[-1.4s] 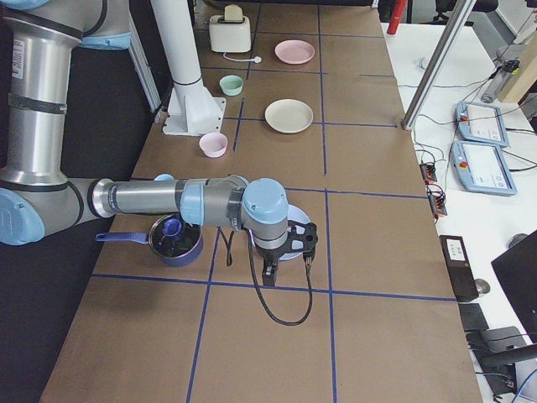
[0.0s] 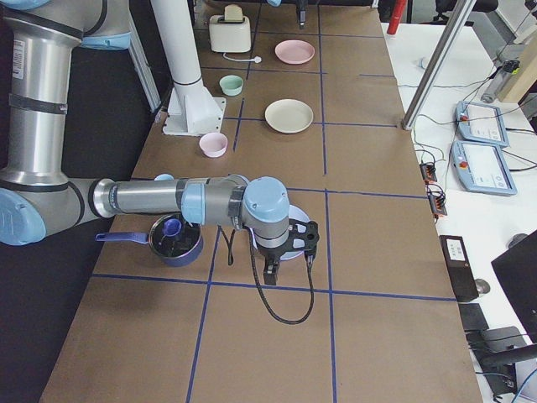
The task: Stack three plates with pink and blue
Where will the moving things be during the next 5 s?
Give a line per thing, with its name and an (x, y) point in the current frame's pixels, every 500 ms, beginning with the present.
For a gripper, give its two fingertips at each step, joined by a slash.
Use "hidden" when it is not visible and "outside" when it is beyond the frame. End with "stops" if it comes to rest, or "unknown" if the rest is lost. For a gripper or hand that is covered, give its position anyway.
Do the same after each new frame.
pink plate: (294, 52) (294, 52) (294, 52) (299, 48) (308, 39) (308, 56) (307, 79) (304, 98) (297, 105) (291, 113) (289, 114)
robot's left gripper: (299, 26)/(302, 32) (295, 40)/(298, 47) (294, 43)/(297, 48) (294, 47)/(295, 47) (300, 32)/(301, 32) (316, 38)/(317, 38) (307, 66)/(308, 66) (289, 92)/(289, 92) (279, 98)/(280, 98) (278, 91)/(284, 94) (284, 64)/(287, 72)
robot's right gripper: (278, 247)/(274, 278) (278, 247)/(274, 278) (279, 246)/(275, 277) (280, 246)/(276, 277) (281, 240)/(277, 271) (282, 235)/(279, 266) (283, 232)/(280, 263) (283, 231)/(280, 262) (282, 232)/(280, 263) (283, 232)/(280, 263) (280, 229)/(278, 259)

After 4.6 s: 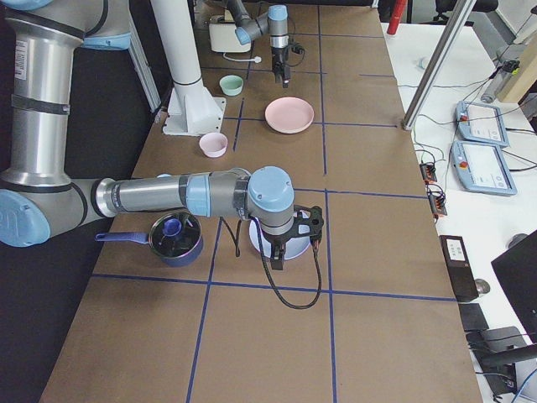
blue plate: (280, 233) (280, 233) (280, 233) (280, 233) (280, 232) (281, 230) (282, 227) (287, 209) (304, 151) (311, 112) (299, 107)
robot's left gripper: (279, 86)/(285, 90) (286, 60)/(289, 68) (298, 41)/(299, 51) (304, 27)/(304, 36) (305, 23)/(306, 32) (305, 22)/(306, 30) (305, 21)/(306, 28) (305, 20)/(307, 27) (310, 10)/(309, 19) (313, 1)/(311, 10) (313, 1)/(310, 9)
robot's right gripper: (282, 231)/(280, 262) (279, 228)/(278, 257) (287, 232)/(285, 259) (286, 236)/(284, 261) (279, 243)/(277, 267) (276, 249)/(274, 272) (275, 256)/(274, 266) (282, 241)/(282, 242) (302, 178)/(301, 179) (303, 131)/(303, 132) (288, 117)/(288, 118)

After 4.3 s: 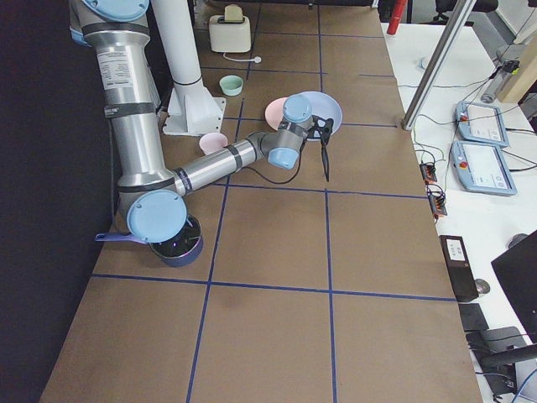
blue plate: (315, 113) (303, 108) (291, 104) (289, 107) (289, 113) stops
robot's left gripper: (313, 4)/(311, 12) (313, 1)/(310, 9) (312, 2)/(309, 10) (312, 2)/(309, 10) (312, 2)/(309, 10) outside/(308, 5) outside/(306, 1) stops
robot's right gripper: (305, 142)/(305, 143) (296, 117)/(296, 118) (281, 119)/(281, 120) (283, 116)/(282, 121) (290, 115)/(285, 132) (298, 140)/(298, 157) (305, 186)/(310, 208) (289, 248)/(295, 277) (275, 266)/(278, 297) (282, 261)/(282, 291) (287, 258)/(287, 288)

